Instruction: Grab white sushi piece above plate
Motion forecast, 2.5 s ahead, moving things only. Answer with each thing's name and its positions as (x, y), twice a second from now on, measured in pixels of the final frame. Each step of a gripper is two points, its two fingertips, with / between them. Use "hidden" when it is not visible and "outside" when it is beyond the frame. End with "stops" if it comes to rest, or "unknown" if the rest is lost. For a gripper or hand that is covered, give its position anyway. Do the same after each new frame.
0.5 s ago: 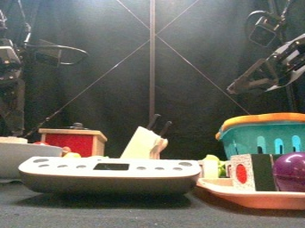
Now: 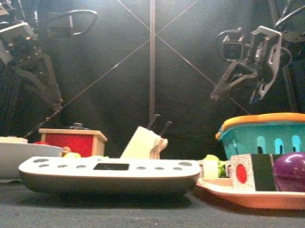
robot's left gripper: (62, 106)/(62, 98) (89, 86)/(94, 81) (98, 68)/(98, 60) (96, 63)/(90, 51) (91, 73)/(85, 63) (90, 76)/(84, 67)
robot's right gripper: (217, 93)/(217, 93) (214, 108)/(215, 110) (201, 122)/(211, 135) (192, 134)/(211, 147) (194, 150)/(218, 161) (188, 160)/(214, 170)

